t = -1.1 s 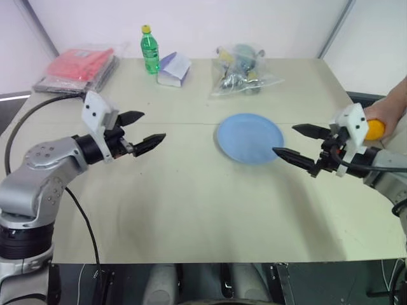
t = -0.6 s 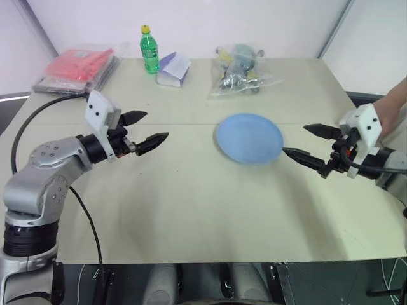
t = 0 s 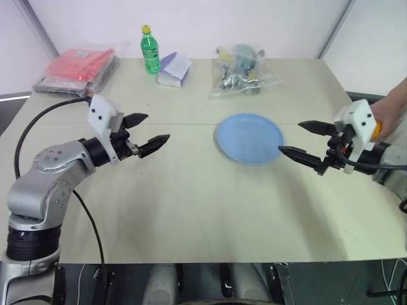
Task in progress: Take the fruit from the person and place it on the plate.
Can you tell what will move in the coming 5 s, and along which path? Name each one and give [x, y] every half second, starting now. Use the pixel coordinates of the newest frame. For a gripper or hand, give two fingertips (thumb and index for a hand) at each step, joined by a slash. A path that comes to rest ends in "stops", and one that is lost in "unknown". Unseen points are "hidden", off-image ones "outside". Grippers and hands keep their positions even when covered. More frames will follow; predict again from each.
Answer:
orange fruit: [371, 129] [281, 75] [192, 24] [194, 39] [196, 42] [195, 42] [195, 40] [217, 73] [238, 108] [251, 130] [259, 143]
left gripper: [148, 116]/[170, 135] [149, 114]/[171, 134] [151, 105]/[174, 126] [153, 69]/[183, 97] [159, 41]/[191, 66] [171, 35]/[199, 58] [180, 37]/[200, 51] [205, 69]/[220, 82] [226, 98]/[239, 111] [236, 110]/[251, 124] [240, 98]/[256, 114]
right gripper: [298, 124]/[278, 147] [298, 123]/[278, 146] [295, 115]/[274, 138] [285, 86]/[260, 104] [276, 90]/[252, 108] [278, 90]/[252, 109] [279, 89]/[252, 108] [289, 106]/[264, 127] [301, 122]/[275, 143] [309, 130]/[281, 151] [312, 135]/[282, 154]
person's hand: [360, 121]/[365, 135] [274, 64]/[276, 89] [188, 10]/[187, 45] [191, 28]/[192, 62] [194, 31]/[194, 64] [192, 31]/[196, 62] [191, 27]/[195, 63] [280, 71]/[287, 92] [344, 102]/[347, 107] [353, 96]/[348, 98] [371, 79]/[360, 83]

